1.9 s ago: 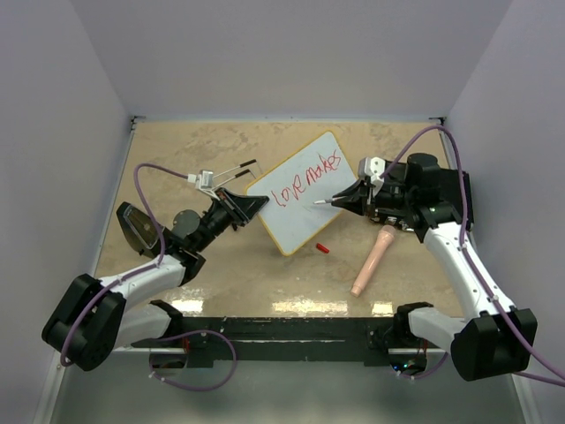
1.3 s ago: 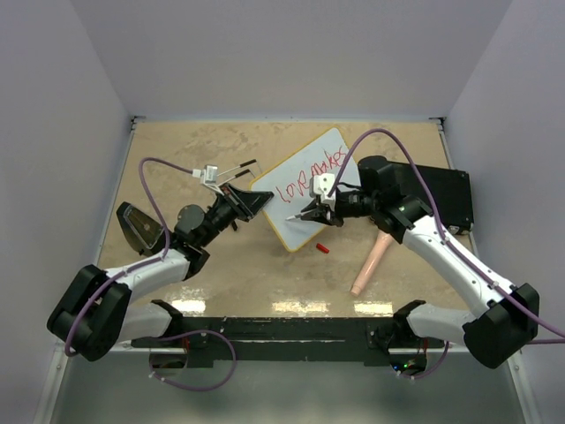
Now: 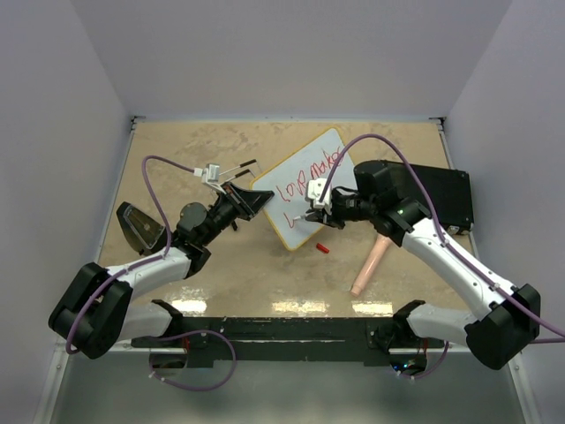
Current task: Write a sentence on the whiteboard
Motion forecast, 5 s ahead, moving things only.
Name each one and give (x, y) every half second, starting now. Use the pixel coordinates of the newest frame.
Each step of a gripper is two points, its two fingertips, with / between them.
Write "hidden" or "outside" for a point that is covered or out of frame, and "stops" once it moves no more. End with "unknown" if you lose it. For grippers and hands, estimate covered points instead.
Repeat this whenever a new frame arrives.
white marker with red tip: (312, 215) (311, 213) (311, 210) (313, 211) (315, 210) (318, 209) (322, 206) (322, 203) (320, 203) (316, 205) (318, 214)
robot's right gripper: (307, 216)/(307, 213) (305, 208)/(306, 205) (305, 210)/(306, 207) (308, 209)/(308, 206) (309, 217)/(309, 214) (315, 210)/(316, 207) (317, 207)/(318, 204) (317, 204)/(318, 201) (314, 203)/(315, 200) (311, 206)/(312, 203) (316, 218)/(316, 215)

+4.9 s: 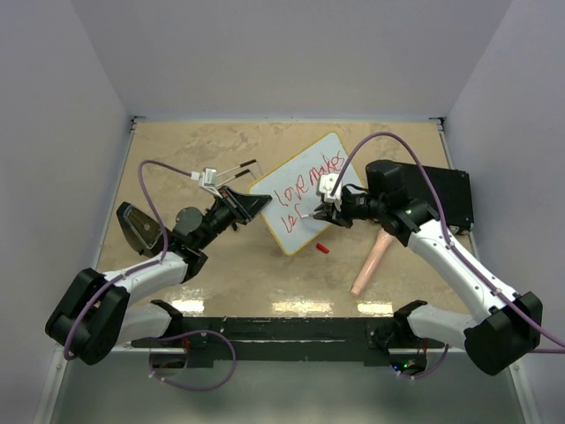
white marker with red tip: (319, 213) (317, 220) (314, 210) (318, 208) (319, 205) (320, 202) (319, 203) (319, 207) (327, 206) (345, 198) (353, 200)
robot's right gripper: (315, 214)/(315, 211) (312, 222)/(312, 219) (310, 211)/(311, 208) (314, 205)/(314, 202) (316, 207)/(316, 204) (317, 203)/(318, 200) (315, 201)/(316, 198) (314, 208)/(314, 205) (317, 209)/(318, 206) (336, 200)/(337, 198) (350, 205)/(351, 202)

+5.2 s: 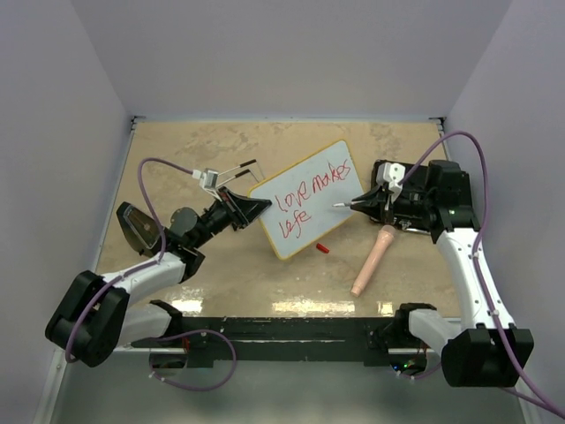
yellow-framed whiteboard: (309, 200) (310, 204) (310, 209) (310, 213) (310, 214) (307, 211) (305, 208) stops
white marker with red tip: (355, 203) (355, 201) (353, 200) (349, 203) (345, 206) (336, 211) (333, 208) (332, 206) (331, 210) (333, 215) (332, 210)
robot's left gripper: (270, 200)/(270, 200) (271, 204)/(271, 204) (270, 207)/(270, 207) (269, 212)/(269, 212) (269, 212)/(269, 213) (268, 210)/(268, 210) stops
robot's right gripper: (352, 204)/(352, 201) (352, 201)/(353, 198) (347, 203)/(347, 200) (346, 203)/(347, 200) (346, 204)/(347, 201) (326, 216)/(327, 213) (329, 209)/(330, 206) (325, 208)/(326, 205) (327, 211)/(327, 208) (328, 218)/(328, 215) (326, 207)/(327, 205)

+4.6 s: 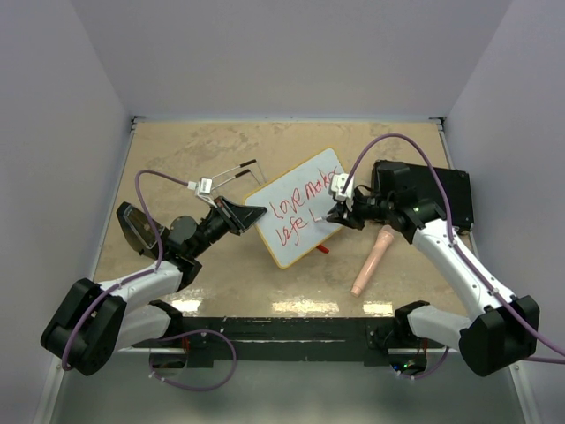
white marker with red tip: (333, 216) (332, 210) (333, 204) (335, 201) (336, 201) (336, 203) (335, 203) (336, 205) (336, 213) (340, 206) (341, 202)
robot's right gripper: (327, 217)/(328, 214) (326, 206)/(327, 203) (328, 205)/(329, 202) (331, 201)/(332, 198) (331, 202)/(332, 199) (332, 204)/(333, 201) (331, 205)/(332, 203) (332, 204)/(333, 201) (332, 217)/(332, 214) (335, 207)/(336, 204) (340, 202)/(341, 199)

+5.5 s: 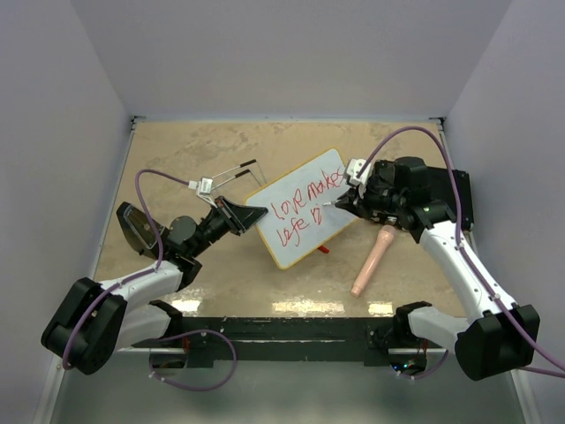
yellow-framed whiteboard: (305, 208) (302, 206) (302, 208) (303, 208) (301, 208) (300, 208) (300, 208) (299, 208) (297, 208) (292, 203) (277, 186)
white marker with red tip: (341, 201) (341, 209) (340, 201) (340, 193) (341, 198) (344, 207) (342, 197) (343, 198) (346, 191) (350, 189) (354, 197)
robot's left gripper: (266, 208)/(266, 208) (264, 207)/(265, 207) (263, 208)/(263, 208) (263, 208)/(264, 208) (263, 208)/(263, 208) (261, 208)/(261, 208) (261, 208)/(261, 208) (261, 208)/(261, 208) (260, 209)/(260, 209) (254, 208)/(255, 208) (242, 184)/(243, 185)
robot's right gripper: (337, 203)/(338, 200) (336, 212)/(336, 209) (337, 204)/(338, 201) (336, 193)/(338, 191) (337, 198)/(338, 195) (339, 209)/(340, 206) (337, 198)/(338, 196) (339, 199)/(340, 196) (342, 208)/(343, 205) (350, 188)/(351, 185) (350, 199)/(351, 195)

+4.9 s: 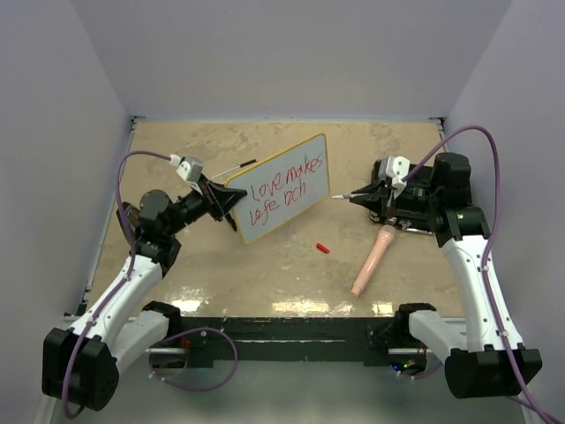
yellow-framed whiteboard: (279, 188) (260, 172) (249, 166) (260, 182) (276, 198) (287, 210) stops
white marker with red tip: (354, 196) (353, 201) (353, 205) (353, 206) (349, 206) (342, 202) (344, 199) (345, 197) (344, 196) (344, 200) (343, 202)
robot's left gripper: (244, 189)/(245, 190) (218, 166)/(218, 166) (211, 165)/(212, 165) (224, 186)/(224, 186) (232, 201)/(232, 201) (245, 209)/(246, 209) stops
robot's right gripper: (351, 197)/(351, 194) (350, 204)/(350, 201) (349, 206)/(350, 203) (349, 207)/(350, 203) (348, 208)/(348, 204) (337, 204)/(337, 201) (340, 199)/(341, 197) (341, 197)/(342, 194) (339, 197)/(340, 194) (338, 202)/(339, 199) (340, 202)/(341, 199)

